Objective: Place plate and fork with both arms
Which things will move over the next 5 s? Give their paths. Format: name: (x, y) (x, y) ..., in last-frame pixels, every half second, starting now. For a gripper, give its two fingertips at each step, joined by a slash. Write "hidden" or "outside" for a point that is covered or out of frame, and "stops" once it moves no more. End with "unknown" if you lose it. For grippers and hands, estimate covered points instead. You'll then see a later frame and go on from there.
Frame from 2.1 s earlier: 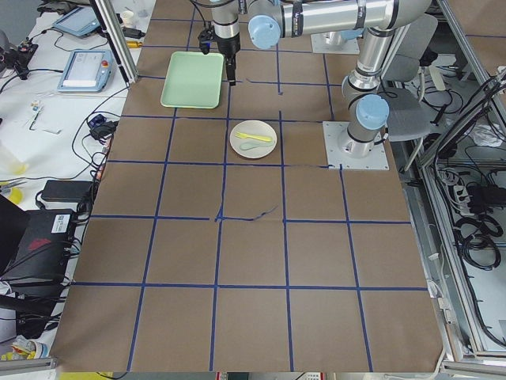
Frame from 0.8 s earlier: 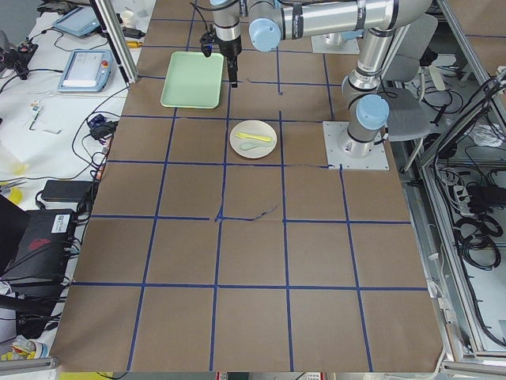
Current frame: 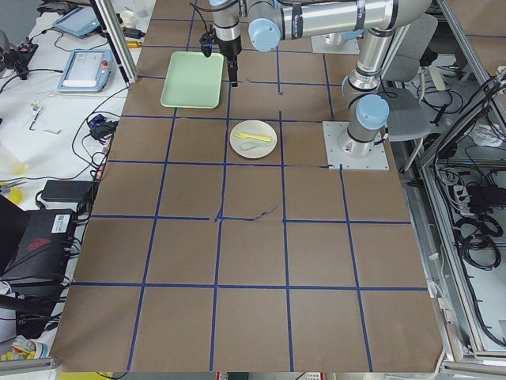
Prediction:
white round plate: (253, 139) (253, 139) (253, 139) (253, 139) (253, 139) (253, 139) (253, 139) (253, 139) (253, 139) (251, 137) (242, 127)
robot's left gripper: (235, 87)/(234, 71) (236, 82)/(235, 66) (237, 80)/(236, 64) (230, 89)/(229, 73) (231, 121)/(231, 103) (237, 149)/(235, 130) (246, 162)/(244, 144) (253, 164)/(252, 149) (255, 164)/(255, 155) (256, 158)/(256, 156) (244, 142)/(244, 141)

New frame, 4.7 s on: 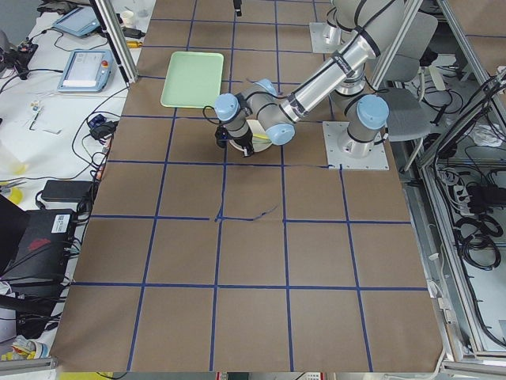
white round plate: (251, 135) (235, 121) (221, 106) (207, 91) (193, 76) stops
yellow plastic fork: (251, 134) hidden hidden hidden hidden hidden hidden hidden hidden (194, 73) (194, 73)
pale green spoon: (253, 142) hidden hidden hidden hidden hidden hidden hidden hidden (195, 78) (195, 78)
robot's left gripper: (252, 153)/(252, 151) (238, 135)/(237, 134) (219, 117)/(218, 116) (198, 96)/(197, 95) (193, 87)/(193, 86) (193, 90)/(193, 89) (193, 90)/(193, 89) (193, 92)/(193, 76) (201, 95)/(202, 78) (222, 93)/(221, 77) (231, 93)/(231, 78)
robot's right gripper: (239, 17)/(239, 5) (238, 16)/(238, 5) (238, 16)/(238, 4) (238, 16)/(238, 4) (239, 16)/(238, 4) (239, 16)/(238, 5) (238, 16)/(238, 5) (227, 18)/(227, 7) (206, 33)/(209, 22) (194, 48)/(197, 40) (191, 62)/(194, 55)

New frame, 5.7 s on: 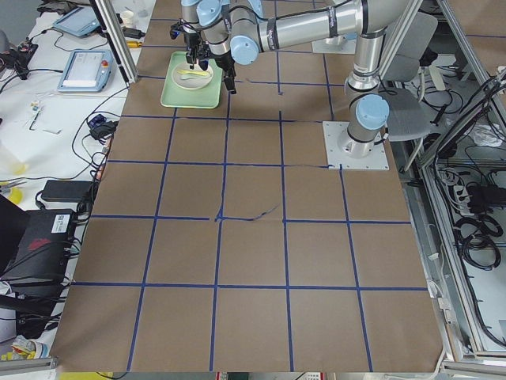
yellow plastic fork: (194, 73) (194, 73) (194, 73) (194, 73) (194, 73) (192, 66) (191, 57) (189, 49) (191, 50) (193, 55) (195, 59)
robot's right gripper: (192, 69)/(194, 64) (193, 73)/(196, 68) (195, 75)/(197, 70) (195, 75)/(197, 69) (196, 76)/(198, 70) (196, 74)/(197, 73) (195, 69)/(195, 68) (193, 55)/(193, 54) (198, 54)/(198, 53) (196, 60)/(197, 59) (197, 57)/(198, 52)

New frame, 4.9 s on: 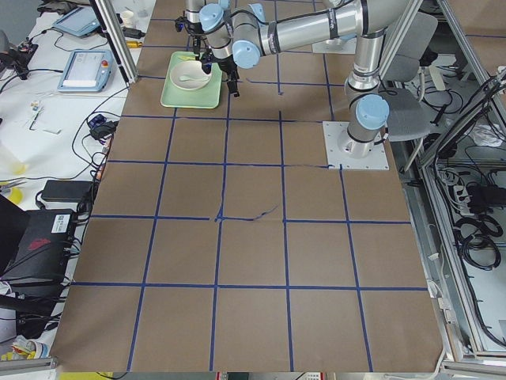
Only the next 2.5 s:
robot's left gripper: (237, 97)/(237, 81) (237, 96)/(237, 80) (235, 91)/(234, 76) (234, 86)/(234, 71) (235, 79)/(235, 64) (238, 77)/(238, 62)
robot's right gripper: (197, 60)/(197, 57) (205, 42)/(206, 33) (221, 15)/(222, 4) (231, 5)/outside stops

